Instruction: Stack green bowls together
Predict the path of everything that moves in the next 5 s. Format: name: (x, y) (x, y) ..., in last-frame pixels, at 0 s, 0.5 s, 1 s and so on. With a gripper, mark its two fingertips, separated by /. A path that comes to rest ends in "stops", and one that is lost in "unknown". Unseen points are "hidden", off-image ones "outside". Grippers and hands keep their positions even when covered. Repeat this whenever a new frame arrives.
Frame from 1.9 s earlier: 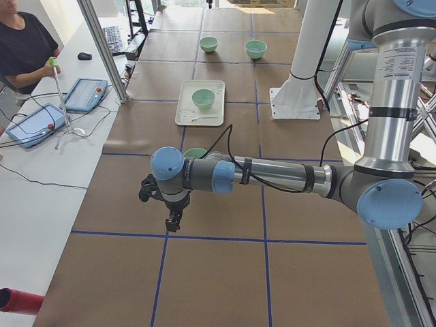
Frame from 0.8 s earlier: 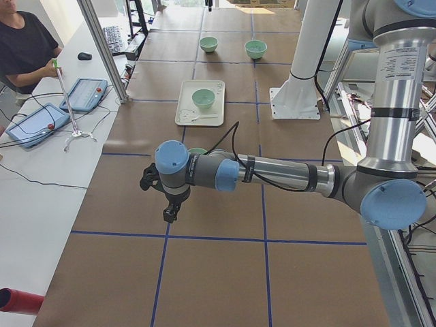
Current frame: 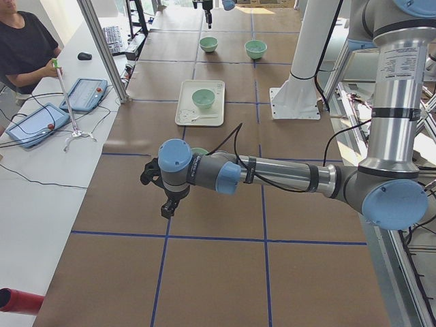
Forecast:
green bowl: (208, 44) (208, 44) (208, 44) (208, 46) (206, 51) (205, 61) (205, 76) (204, 90) (203, 95) stops
robot's left gripper: (172, 214)/(185, 193) (171, 213)/(185, 192) (171, 213)/(185, 192) (171, 212)/(185, 191) (170, 208)/(184, 187) (169, 204)/(183, 184) (169, 204)/(184, 184) (171, 206)/(185, 186) (172, 205)/(186, 185) (172, 205)/(186, 185) (179, 192)/(188, 172)
robot's right gripper: (209, 33)/(208, 28) (209, 40)/(209, 35) (209, 44)/(209, 39) (208, 44)/(208, 44) (207, 51)/(208, 51) (208, 80)/(209, 79) (208, 89)/(209, 88) (208, 90)/(208, 90) (207, 91)/(207, 91) (205, 93)/(208, 91) (199, 86)/(206, 82)

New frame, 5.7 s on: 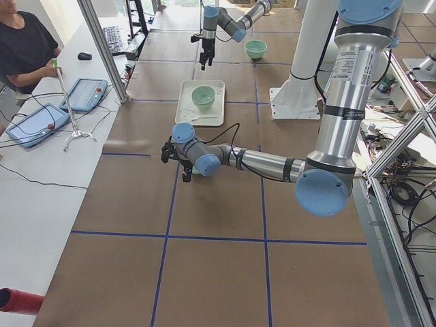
green bowl: (196, 163) (192, 147) (189, 132) (186, 117) (193, 103) (200, 91) (201, 93) stops
robot's left gripper: (189, 180)/(192, 163) (193, 179)/(196, 168) (195, 168)/(195, 167) (188, 129)/(188, 128) (197, 102)/(197, 102) (202, 100)/(202, 99) (204, 101)/(203, 101) (204, 102)/(204, 101) (204, 102)/(204, 102) (204, 105)/(203, 97) (193, 109)/(195, 94)
robot's right gripper: (202, 72)/(209, 68) (203, 72)/(209, 68) (202, 68)/(208, 64) (204, 53)/(208, 48) (206, 47)/(209, 42) (207, 46)/(209, 41) (207, 46)/(209, 41) (207, 46)/(209, 41) (207, 46)/(209, 41) (207, 46)/(209, 41) (205, 39)/(207, 35)

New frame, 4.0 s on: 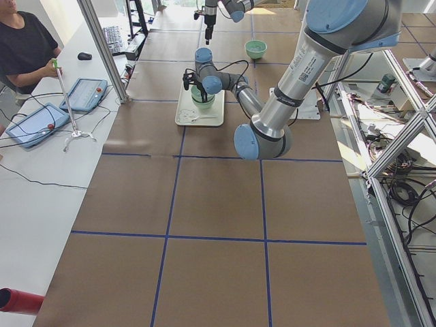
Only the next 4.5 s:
robot's left gripper: (204, 102)/(204, 102) (204, 105)/(203, 98) (194, 107)/(196, 93) (175, 147)/(184, 132) (155, 212)/(170, 194) (171, 236)/(183, 214) (174, 237)/(185, 215) (180, 239)/(190, 217) (185, 239)/(194, 216) (184, 236)/(193, 213)
robot's right gripper: (207, 46)/(209, 41) (207, 46)/(209, 41) (205, 40)/(208, 36) (202, 25)/(203, 20) (203, 11)/(202, 6) (204, 8)/(204, 3) (204, 9)/(203, 4) (204, 11)/(203, 6) stops

